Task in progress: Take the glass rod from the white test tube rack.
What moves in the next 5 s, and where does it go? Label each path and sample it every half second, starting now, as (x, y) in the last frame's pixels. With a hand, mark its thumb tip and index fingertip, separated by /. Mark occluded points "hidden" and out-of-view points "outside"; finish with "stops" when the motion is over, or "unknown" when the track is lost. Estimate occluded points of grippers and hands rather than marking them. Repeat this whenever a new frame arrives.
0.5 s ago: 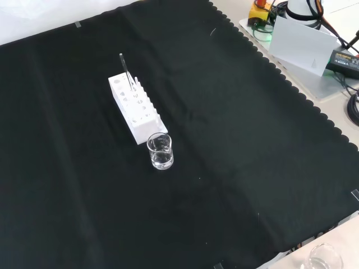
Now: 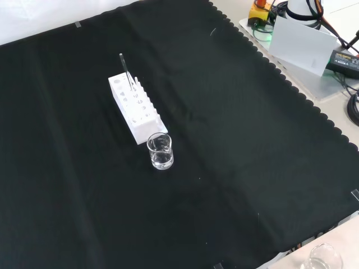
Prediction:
white five-fingered robot hand: outside outside outside outside outside outside outside outside outside (130, 28)/(88, 20) (131, 37)/(94, 32)

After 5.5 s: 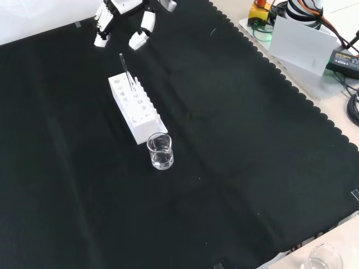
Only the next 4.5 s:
clear glass rod: (128, 78) (128, 78) (128, 78) (128, 78) (129, 77) (130, 76) (132, 75) (138, 64) (147, 50) (155, 36)
white five-fingered robot hand: (132, 47)/(100, 45) (135, 54)/(109, 53) (135, 58)/(112, 59) (130, 59)/(111, 62) (131, 60)/(114, 62) (132, 60)/(119, 62) (133, 60)/(124, 62) outside outside outside

